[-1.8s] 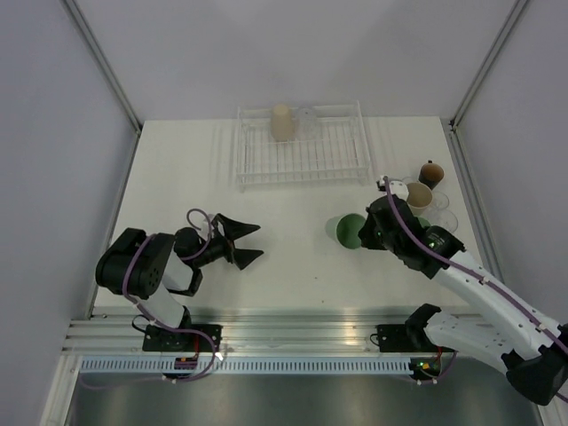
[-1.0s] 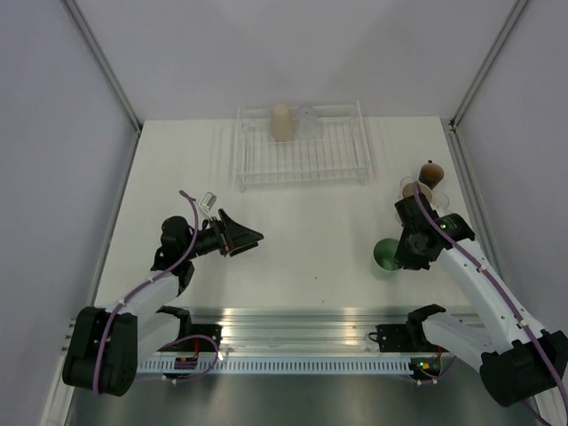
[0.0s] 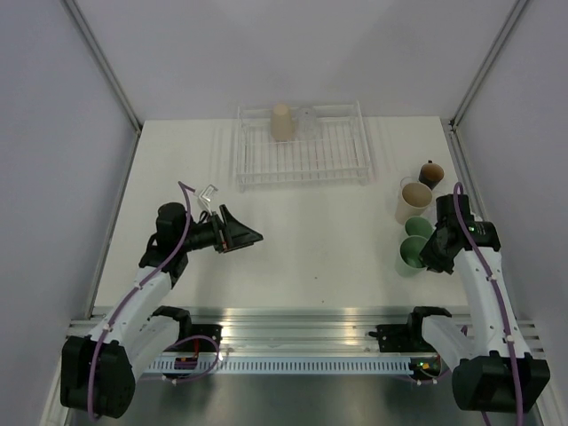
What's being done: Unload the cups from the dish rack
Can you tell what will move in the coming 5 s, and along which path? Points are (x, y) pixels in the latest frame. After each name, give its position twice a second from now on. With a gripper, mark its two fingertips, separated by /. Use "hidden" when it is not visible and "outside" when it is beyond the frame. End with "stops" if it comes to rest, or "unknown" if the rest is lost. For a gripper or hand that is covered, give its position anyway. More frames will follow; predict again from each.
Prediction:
robot's left gripper: (253, 241)/(262, 236) (252, 245)/(261, 240) (252, 245)/(261, 240) (252, 246)/(262, 240) (253, 238)/(263, 232) (250, 198)/(262, 192) (246, 137)/(266, 126) (253, 124)/(279, 118) (256, 121)/(282, 116) (272, 115)/(299, 114) (268, 118)/(294, 117)
robot's right gripper: (427, 267)/(427, 267) (429, 267)/(429, 267) (428, 266)/(430, 267) (426, 265)/(434, 271) (428, 213)/(436, 219) (341, 182)/(353, 184) (316, 204)/(328, 203) (314, 222)/(328, 219) (318, 231)/(332, 228) (319, 235)/(334, 232) (320, 236)/(335, 234)

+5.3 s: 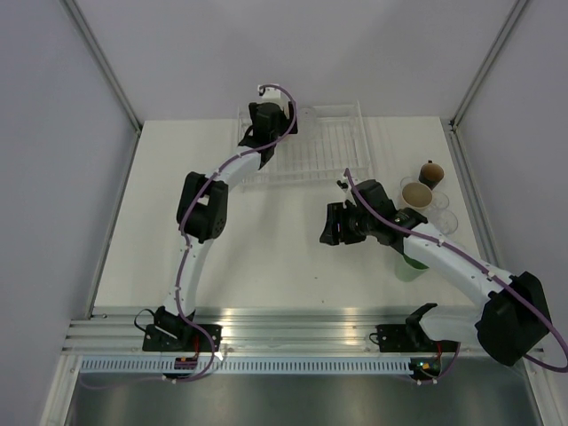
beige cup: (282, 123) (285, 119) (288, 116) (288, 116) (288, 116) (288, 117) (284, 129) (278, 150) (276, 159) (275, 160) hidden
clear plastic cup: (307, 122) (311, 119) (313, 116) (313, 116) (313, 116) (313, 117) (309, 127) (302, 143) (299, 149) stops
clear dish rack: (303, 146) (302, 142) (302, 138) (302, 138) (302, 138) (302, 139) (301, 151) (300, 172) (298, 179) stops
robot's left gripper: (267, 119)/(293, 119) (273, 126)/(291, 126) (279, 133)/(281, 133) (275, 132)/(285, 132) (280, 139)/(280, 139) (280, 160)/(280, 160) (284, 171)/(284, 171) (290, 210)/(290, 210) (284, 199)/(284, 199) (275, 159)/(275, 159) (271, 168)/(271, 168)

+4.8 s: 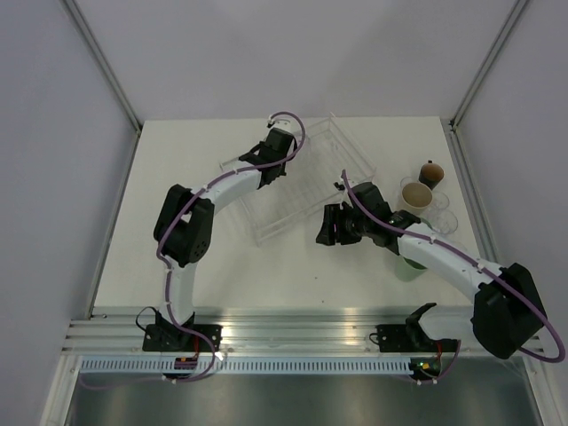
beige cup: hidden (280, 154) (280, 154) (280, 154) (280, 154) (280, 154) (279, 156) (279, 170) (285, 191) (286, 202) (286, 203)
robot's left gripper: (272, 166)/(272, 166) (271, 165)/(271, 165) (270, 161)/(270, 161) (264, 160)/(284, 163) (268, 155)/(291, 158) (271, 144)/(295, 146) (269, 149)/(290, 150) (262, 140)/(282, 140) (278, 187)/(281, 178) (279, 195)/(275, 183) (279, 196)/(275, 184)
robot's right gripper: (317, 240)/(332, 238) (316, 243)/(331, 241) (317, 239)/(331, 236) (317, 238)/(332, 236) (319, 240)/(334, 237) (320, 242)/(335, 239) (321, 244)/(336, 242) (318, 235)/(333, 232) (317, 209)/(330, 204) (313, 205)/(325, 200) (314, 211)/(325, 204)

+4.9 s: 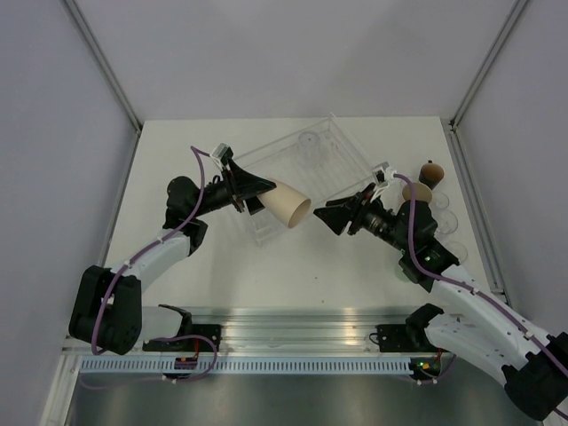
beige cup: (286, 203) (285, 205) (284, 208) (318, 211) (343, 232) (364, 265) (367, 267) (370, 269) stops
robot's left gripper: (279, 196)/(275, 184) (279, 199)/(275, 186) (277, 202)/(274, 190) (271, 201)/(271, 187) (242, 191)/(258, 190) (243, 204)/(259, 204) (244, 208)/(260, 209) (245, 210)/(260, 211) (245, 210)/(260, 211) (256, 181)/(276, 176) (289, 125)/(317, 123)
robot's right gripper: (315, 210)/(326, 203) (292, 217)/(303, 209) (294, 206)/(294, 206) (328, 212)/(328, 212) (360, 251)/(360, 251) (378, 268)/(378, 268) (383, 272)/(383, 272) (383, 272)/(384, 272) (378, 264)/(391, 264) (353, 221)/(371, 220) (351, 224)/(375, 222)

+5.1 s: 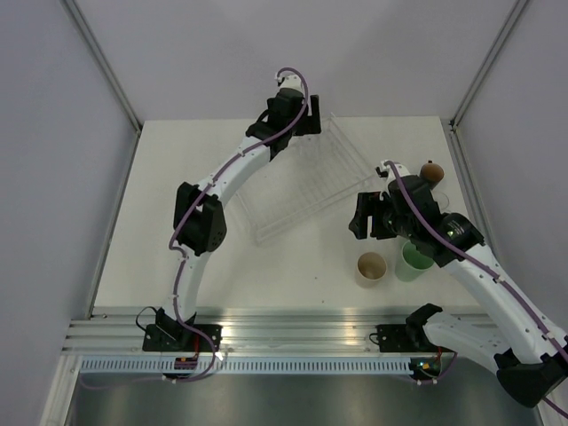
clear plastic cup: (309, 147) (309, 147) (309, 147) (309, 147) (308, 148) (304, 155) (296, 161) (287, 171) (284, 188) (282, 193) (283, 196)
robot's left gripper: (289, 123)/(317, 122) (292, 133)/(319, 133) (300, 136)/(327, 138) (300, 142)/(326, 144) (304, 141)/(323, 143) (293, 152)/(314, 154) (279, 138)/(297, 133) (287, 170)/(289, 158) (286, 182)/(279, 169) (285, 188)/(279, 173) (287, 192)/(280, 177)
robot's right gripper: (351, 225)/(376, 222) (350, 229)/(375, 225) (350, 233)/(375, 228) (348, 234)/(373, 229) (348, 237)/(373, 232) (347, 234)/(372, 229) (343, 221)/(368, 217) (326, 207)/(347, 203) (313, 197)/(332, 192) (292, 205)/(308, 198) (287, 192)/(290, 191)

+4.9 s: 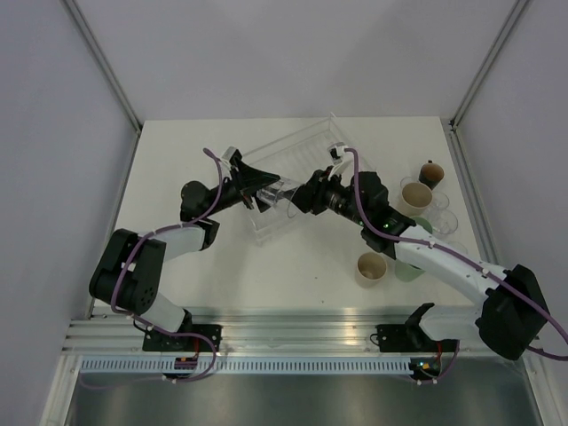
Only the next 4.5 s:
clear plastic cup: (281, 195) (288, 199) (295, 202) (325, 196) (357, 210) (361, 223) (357, 233) stops
robot's left gripper: (287, 192)/(281, 178) (286, 189)/(279, 174) (293, 196)/(284, 177) (286, 191)/(279, 173) (273, 186)/(278, 182) (263, 200)/(274, 200) (261, 205)/(273, 205) (260, 207)/(272, 207) (258, 208)/(271, 209) (246, 214)/(259, 222)
robot's right gripper: (285, 193)/(292, 190) (289, 191)/(289, 191) (298, 199)/(298, 199) (334, 187)/(334, 187) (371, 217)/(371, 217) (376, 227)/(376, 227) (370, 236)/(370, 236) (363, 230)/(377, 231) (359, 181)/(389, 182) (345, 202)/(368, 197)

